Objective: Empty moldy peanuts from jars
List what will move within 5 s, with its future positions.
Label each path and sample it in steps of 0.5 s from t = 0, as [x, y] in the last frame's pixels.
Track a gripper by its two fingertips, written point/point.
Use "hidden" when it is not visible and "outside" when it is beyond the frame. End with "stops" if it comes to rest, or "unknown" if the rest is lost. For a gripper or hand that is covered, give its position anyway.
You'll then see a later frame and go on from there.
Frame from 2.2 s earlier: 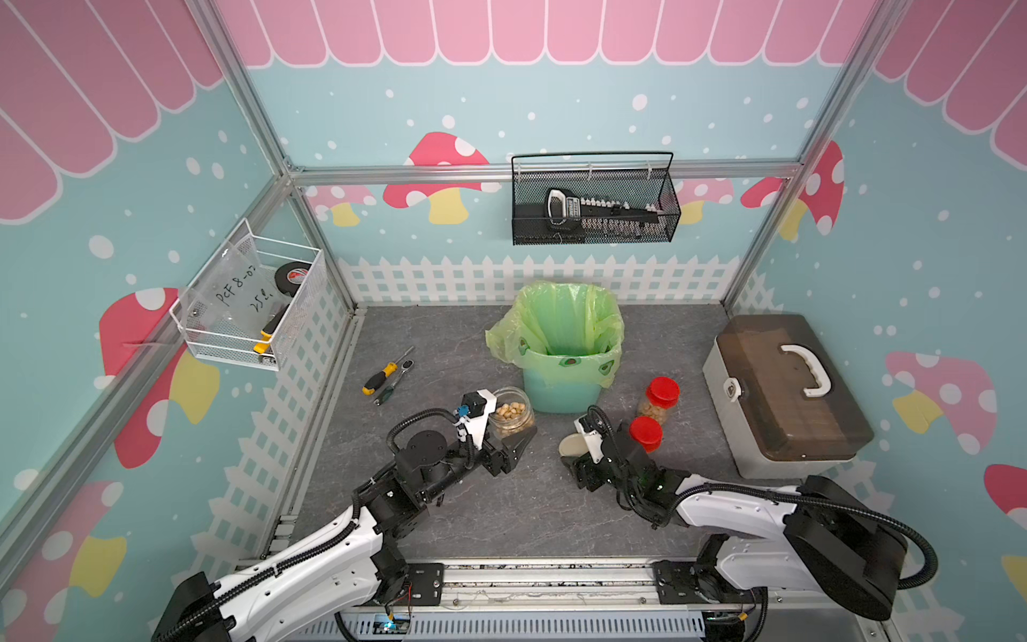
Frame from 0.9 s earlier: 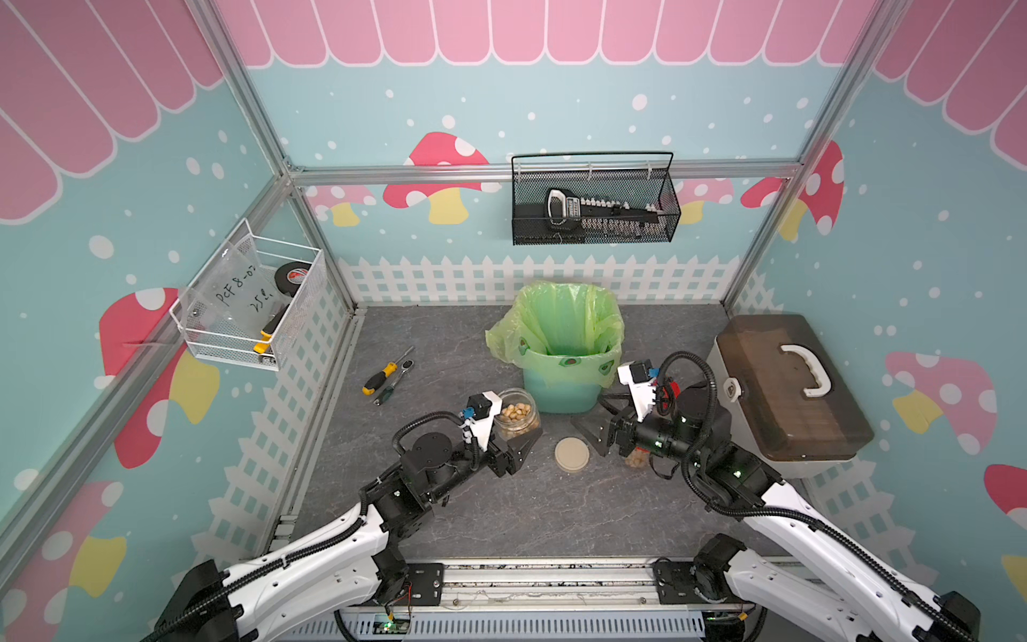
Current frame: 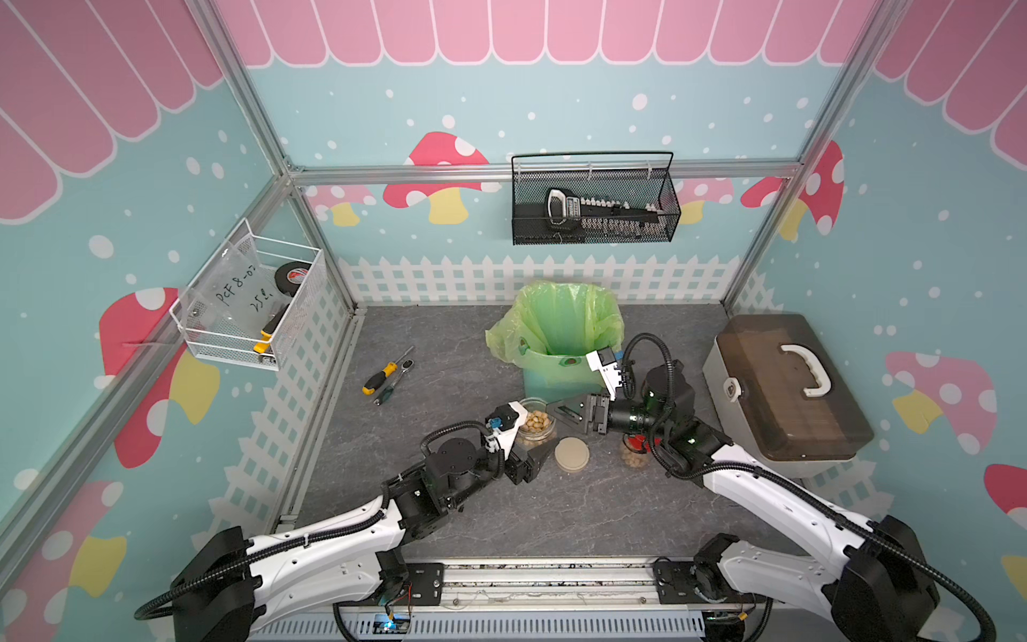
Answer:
clear glass jar: [534, 425] [533, 425] [532, 424] [531, 424] [531, 424] [534, 419] [545, 405] [561, 379] [577, 338] [586, 311] [586, 310]
robot's left gripper: [528, 412]/[555, 439] [526, 410]/[554, 437] [522, 408]/[551, 435] [523, 409]/[551, 437] [524, 409]/[552, 437] [521, 403]/[557, 438] [519, 402]/[555, 437] [516, 406]/[551, 442] [517, 406]/[552, 442] [517, 406]/[552, 443] [489, 370]/[533, 388]
robot's right gripper: [548, 407]/[558, 406] [533, 411]/[540, 419] [527, 404]/[532, 415] [525, 409]/[530, 419] [526, 409]/[532, 420] [530, 402]/[534, 412] [542, 391]/[547, 401] [559, 370]/[562, 380] [580, 323]/[579, 334] [585, 295]/[593, 305] [580, 296]/[594, 304]

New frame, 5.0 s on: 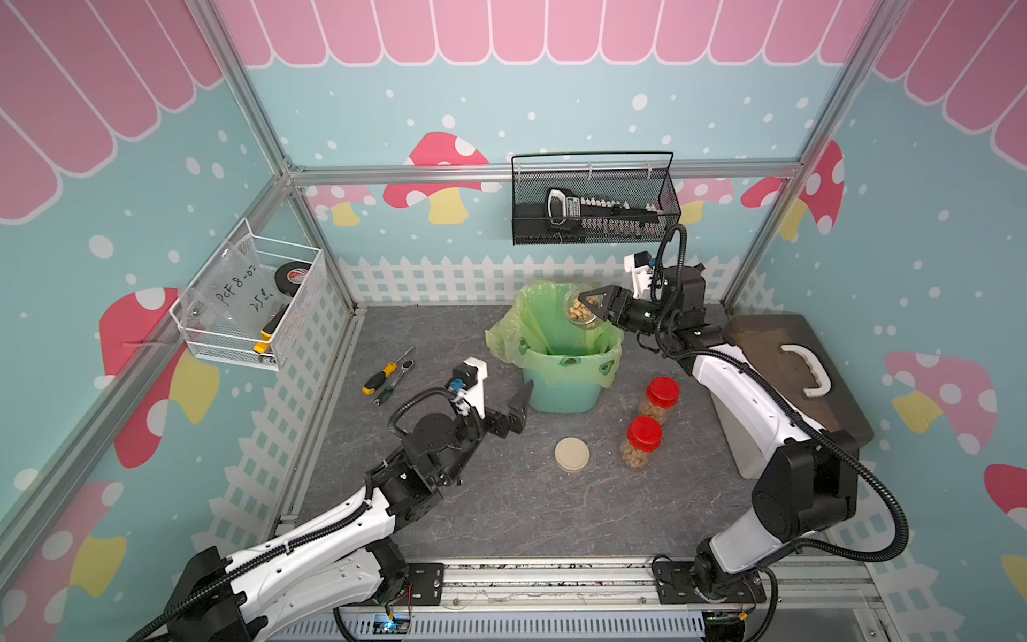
clear glass jar: [586, 310] [594, 318] [589, 324] [583, 318] [571, 321] [562, 326] hidden hidden hidden hidden hidden
robot's left gripper: [489, 369]/[533, 387] [458, 370]/[499, 373] stops
robot's right gripper: [580, 296]/[594, 304] [585, 307]/[603, 311] [577, 316]/[599, 316] [570, 309]/[596, 304] [559, 314]/[587, 304] [557, 316]/[584, 300] [555, 315]/[580, 295] [551, 308]/[575, 286] [556, 306]/[576, 282] [553, 313]/[568, 287] [548, 319]/[560, 293]

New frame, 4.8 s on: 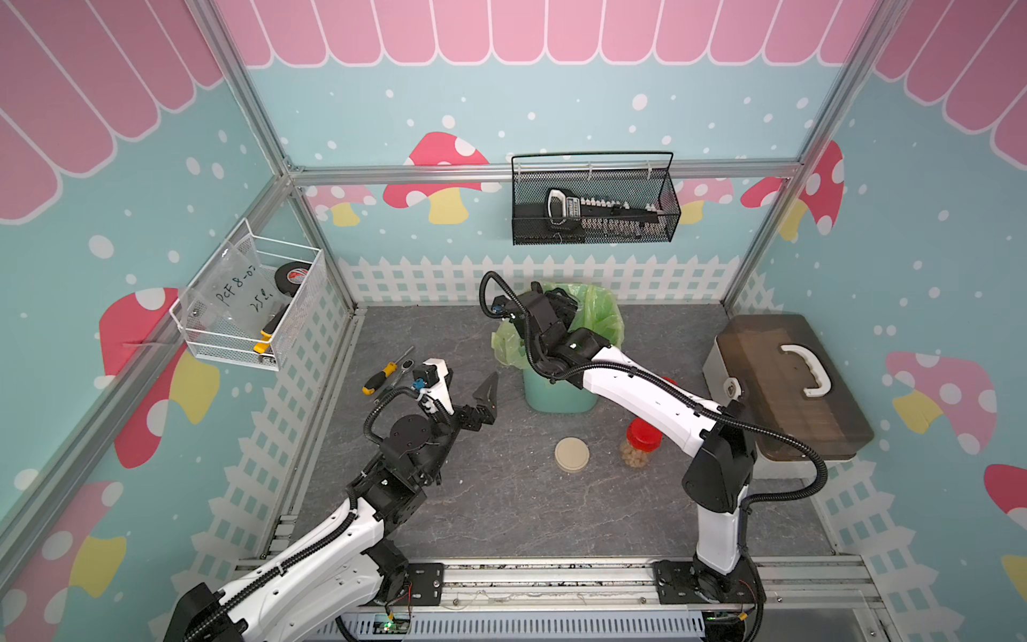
clear glass jar: hidden hidden hidden [623, 281] [600, 322] [560, 414] [519, 451] [496, 453] [498, 450] [508, 448] [510, 449]
robot's left gripper: [453, 370]/[495, 375] [452, 370]/[495, 375] [452, 370]/[495, 375] [453, 370]/[495, 375] [433, 371]/[477, 374] [401, 379]/[444, 374] [401, 380]/[443, 374] [402, 380]/[444, 375] [403, 380]/[444, 375] [404, 380]/[445, 375] [417, 379]/[456, 377]
robot's right gripper: [548, 318]/[561, 292] [549, 319]/[561, 293] [553, 314]/[568, 288] [615, 272]/[647, 262] [589, 310]/[605, 310] [553, 403]/[562, 396] [516, 448]/[533, 445] [490, 449]/[507, 450] [489, 445]/[508, 446] [503, 448]/[530, 444] [525, 432]/[555, 419]

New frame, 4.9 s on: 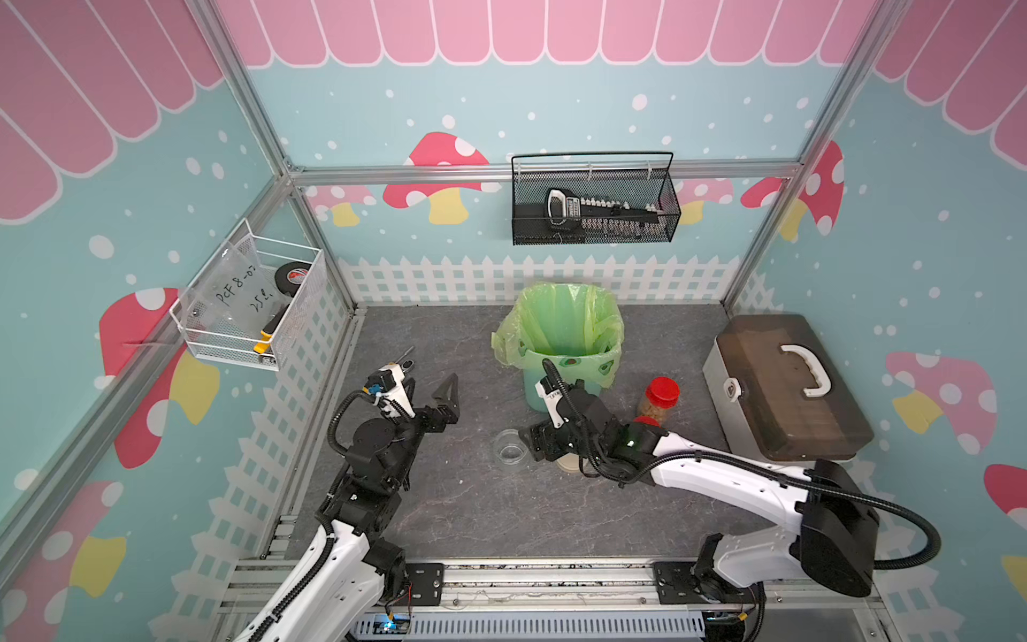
plastic peanut jar: [639, 445] [639, 445] [639, 445] [638, 445] [637, 445] [630, 436] [610, 421] [597, 418] [594, 419] [591, 418] [582, 414]
red screw lid: [645, 432] [645, 432] [645, 432] [645, 432] [644, 433] [639, 424] [625, 410] [615, 405] [613, 405] [609, 400] [597, 392]
robot's left gripper: [414, 379]/[454, 376] [470, 380]/[507, 392] [520, 380]/[555, 404] [524, 378]/[558, 403] [526, 378]/[560, 404] [539, 377]/[573, 404] [568, 389]/[598, 423] [584, 396]/[613, 434] [591, 402]/[614, 433] [596, 406]/[615, 433] [588, 406]/[607, 431]
robot's right gripper: [519, 433]/[548, 420] [606, 413]/[646, 402] [628, 424]/[674, 418] [622, 432]/[658, 427] [626, 432]/[653, 428] [625, 430]/[651, 426] [611, 406]/[635, 401] [598, 401]/[617, 393] [598, 404]/[616, 396] [599, 402]/[621, 393] [609, 399]/[631, 389]

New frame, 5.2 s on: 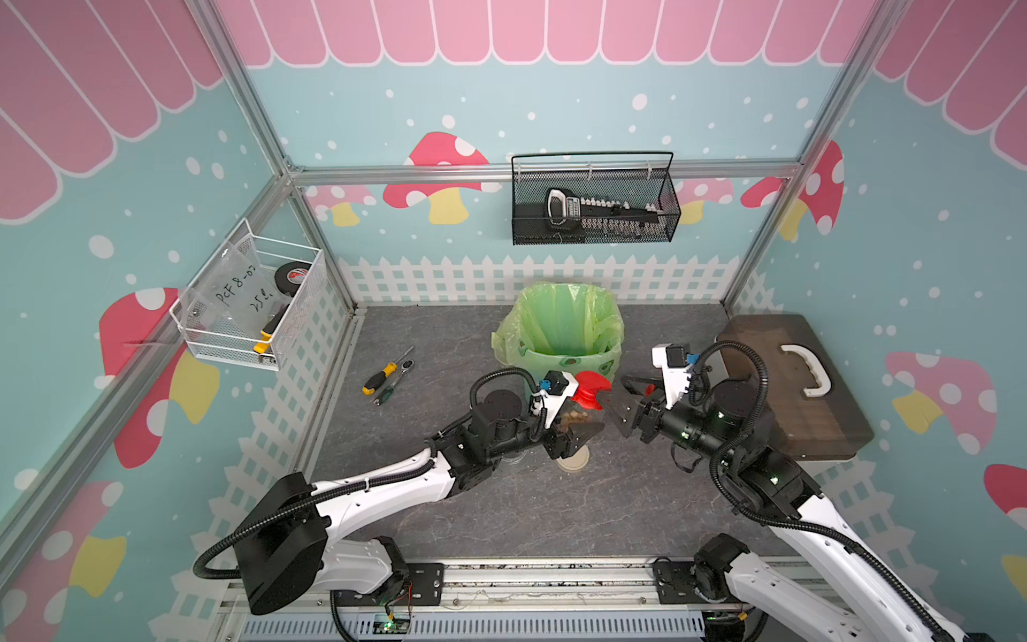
plastic peanut jar: [578, 412] [571, 410] [563, 410] [555, 411] [551, 410] [549, 410] [551, 410] [553, 412] [558, 417] [561, 425] [550, 412]
red screw lid: [591, 388] [581, 385] [569, 383] [558, 383] [555, 382] [554, 382] [556, 383] [557, 384] [558, 388] [558, 395] [551, 382]
robot's left gripper: [582, 400]/[601, 425] [574, 396]/[592, 421] [568, 396]/[583, 421] [567, 400]/[577, 426] [559, 396]/[572, 421] [559, 397]/[572, 421] [560, 398]/[573, 423] [560, 399]/[573, 424] [564, 405]/[575, 430] [573, 415]/[575, 445] [556, 394]/[570, 419]
robot's right gripper: [598, 394]/[620, 381] [565, 391]/[587, 377] [560, 392]/[577, 376] [556, 398]/[568, 376] [537, 390]/[559, 371] [531, 390]/[555, 372] [534, 391]/[560, 370] [538, 387]/[558, 370] [546, 393]/[558, 375] [550, 411]/[549, 382] [550, 398]/[571, 370]

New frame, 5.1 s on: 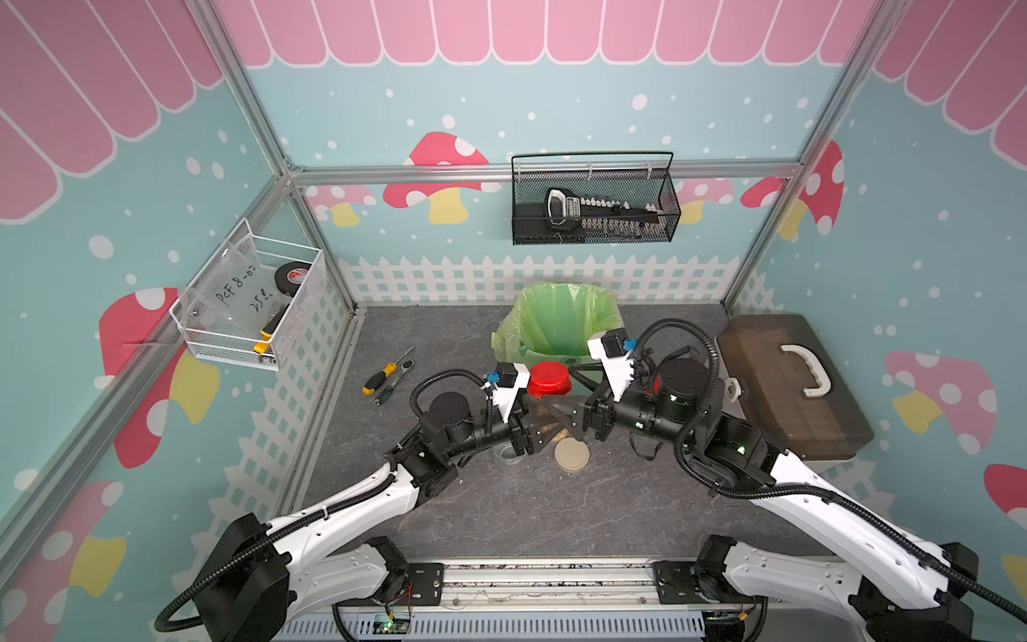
plastic peanut jar: [547, 408] [547, 409] [554, 415] [560, 424] [551, 412] [546, 407] [543, 403] [546, 408] [556, 419] stops
robot's left gripper: [554, 394]/[569, 418] [555, 397]/[570, 421] [562, 402]/[574, 427] [572, 416]/[575, 446] [555, 394]/[570, 418] [546, 388]/[565, 410] [547, 389]/[566, 411] [551, 395]/[568, 419] [566, 406]/[574, 435] stops
robot's right gripper: [543, 399]/[567, 373] [532, 391]/[559, 373] [546, 393]/[560, 377] [555, 417]/[551, 388] [553, 406]/[574, 375] [532, 395]/[568, 372] [526, 379]/[562, 360] [534, 382]/[555, 367] [551, 396]/[554, 376] [556, 400]/[551, 376] [563, 386]/[565, 364]

